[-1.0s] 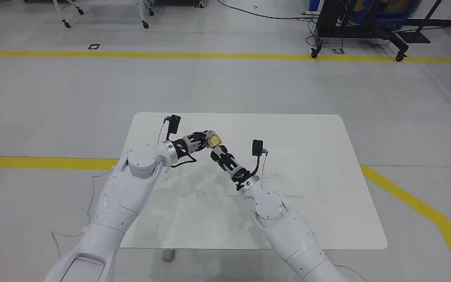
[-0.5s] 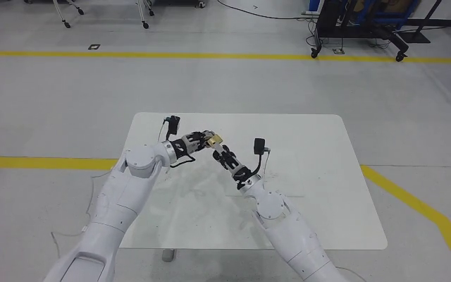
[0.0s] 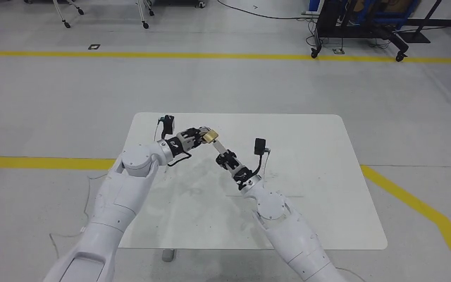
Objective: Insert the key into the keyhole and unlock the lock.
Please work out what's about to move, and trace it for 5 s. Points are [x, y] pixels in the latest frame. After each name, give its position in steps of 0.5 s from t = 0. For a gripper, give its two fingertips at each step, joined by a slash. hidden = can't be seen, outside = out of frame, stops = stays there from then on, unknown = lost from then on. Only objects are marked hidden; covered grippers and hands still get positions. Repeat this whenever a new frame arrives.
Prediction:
brass padlock: [209, 135] [210, 136] [211, 137] [213, 137] [214, 136] [215, 137] [216, 139] [213, 140] [203, 145] [222, 158] [241, 170]
small silver key: [215, 142] [216, 143] [218, 144] [220, 144] [221, 144] [222, 146] [223, 147] [220, 147] [202, 156] [219, 168] [237, 179]
robot's left gripper: [210, 130]/[210, 130] [211, 131]/[211, 131] [212, 132]/[212, 132] [212, 131]/[212, 131] [215, 130]/[215, 130] [218, 132]/[218, 132] [218, 132]/[219, 132] [214, 130]/[214, 130] [212, 131]/[212, 131] [243, 166]/[243, 166] [236, 167]/[256, 153]
robot's right gripper: [216, 142]/[221, 155] [218, 142]/[219, 150] [219, 143]/[219, 143] [221, 142]/[221, 142] [221, 142]/[221, 142] [220, 144]/[220, 144] [220, 145]/[220, 146] [220, 145]/[219, 145] [262, 124]/[236, 151] [288, 123]/[262, 144] [288, 123]/[262, 144]

